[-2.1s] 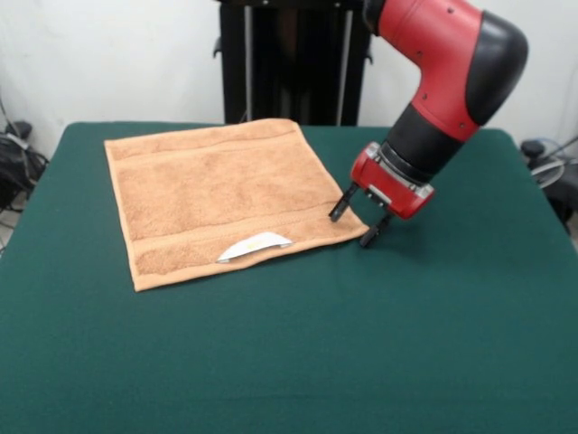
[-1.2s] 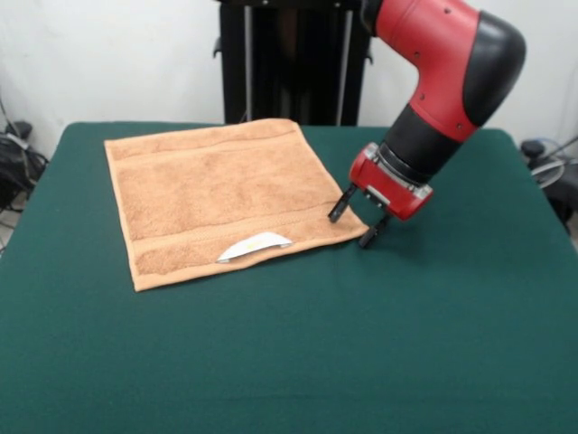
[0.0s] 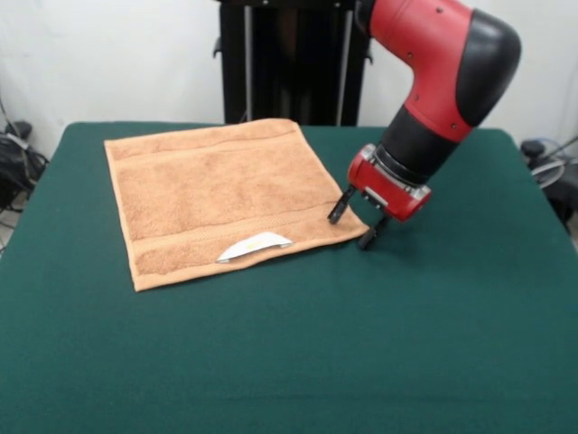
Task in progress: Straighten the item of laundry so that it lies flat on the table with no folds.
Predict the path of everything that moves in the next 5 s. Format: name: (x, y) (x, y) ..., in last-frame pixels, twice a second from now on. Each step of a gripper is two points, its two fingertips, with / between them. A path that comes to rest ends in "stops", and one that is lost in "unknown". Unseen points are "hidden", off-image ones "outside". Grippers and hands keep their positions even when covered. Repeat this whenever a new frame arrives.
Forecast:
orange towel: (226, 198) (226, 198) (226, 198) (226, 198) (226, 199) (226, 200) (227, 200) (234, 206) (243, 214) (247, 222) (247, 223)
gripper: (359, 246)/(336, 227) (350, 239)/(350, 239) (350, 239)/(350, 239) (350, 239)/(350, 239) (350, 242)/(350, 242) (351, 244)/(351, 244) (353, 243)/(353, 243) (361, 248)/(361, 248) (369, 260)/(369, 260) (368, 277)/(368, 277) (368, 282)/(368, 282)

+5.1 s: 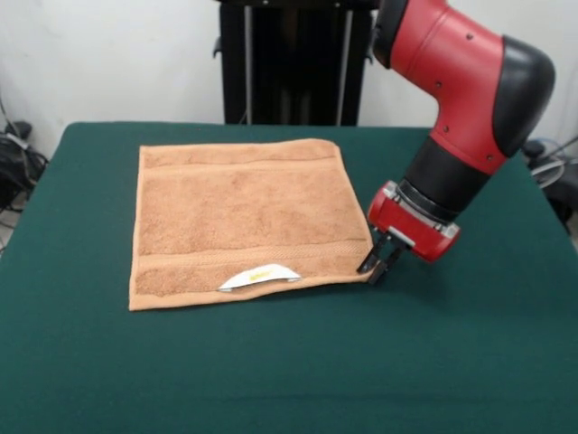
orange towel: (247, 223) (245, 223) (235, 221) (211, 219) (198, 216) (198, 218) (204, 228) (215, 234) (229, 241) (231, 248) (231, 248)
gripper: (368, 282)/(368, 282) (366, 282)/(366, 282) (344, 281)/(344, 281) (267, 272)/(267, 272) (216, 257)/(216, 257) (237, 280)/(237, 280) (284, 299)/(284, 299) (305, 297)/(305, 297) (336, 300)/(336, 300) (360, 307)/(326, 293) (351, 304)/(317, 290)

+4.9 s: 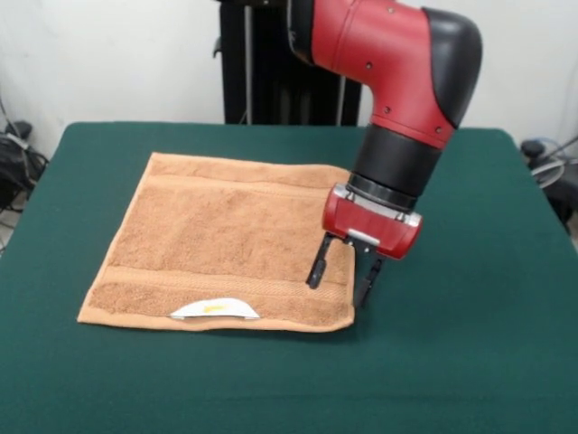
gripper: (355, 305)/(321, 291) (298, 253)/(269, 240) (235, 199)/(206, 185) (190, 186)/(159, 172) (213, 208)/(183, 200) (252, 209)/(222, 205) (293, 209)/(262, 208) (315, 211)/(285, 210) (300, 210)/(300, 210) (302, 211)/(302, 211) (316, 197)/(316, 197)

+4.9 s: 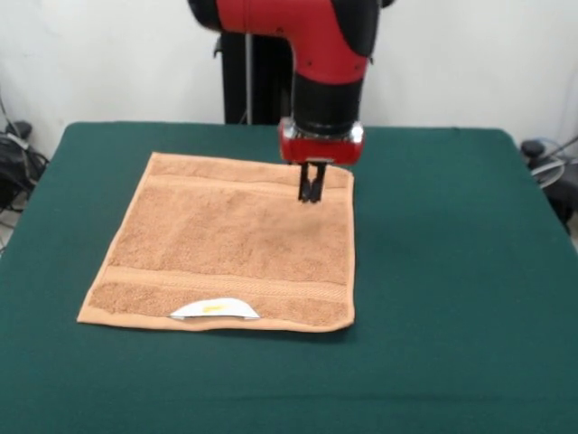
gripper: (313, 203)/(313, 203) (324, 169)/(324, 169) (322, 160)/(322, 160) (323, 144)/(323, 144) (324, 132)/(324, 132) (335, 131)/(335, 131) (340, 124)/(340, 124) (336, 123)/(336, 123) (327, 123)/(327, 123) (310, 123)/(310, 123) (305, 130)/(305, 130)

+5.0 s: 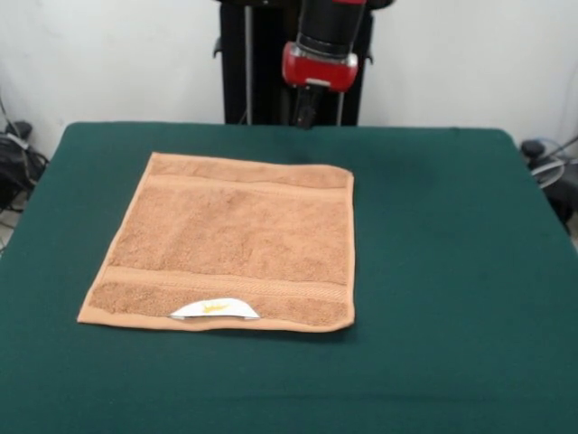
gripper: (305, 130)/(305, 130) (302, 145)/(302, 145) (308, 156)/(308, 156) (310, 160)/(310, 160) (309, 160)/(309, 160) (302, 159)/(302, 159) (290, 159)/(290, 159) (298, 159)/(298, 159) (304, 133)/(304, 133) (307, 95)/(307, 95) (293, 83)/(293, 83)

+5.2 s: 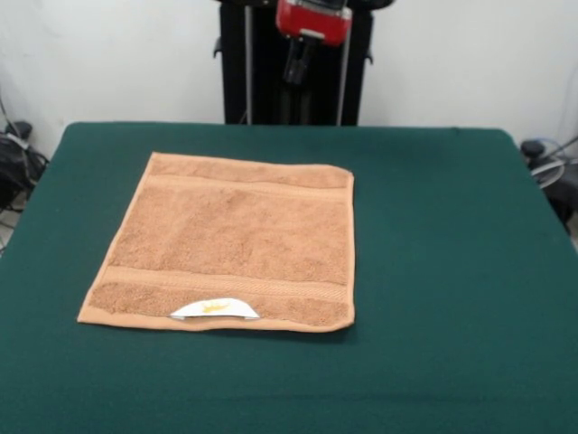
gripper: (296, 82)/(296, 82) (308, 57)/(308, 57) (317, 57)/(317, 57) (322, 68)/(322, 68) (323, 86)/(323, 86) (323, 110)/(323, 110) (330, 121)/(330, 121) (333, 125)/(333, 125) (332, 142)/(332, 142) (339, 164)/(339, 164) (349, 179)/(349, 179)

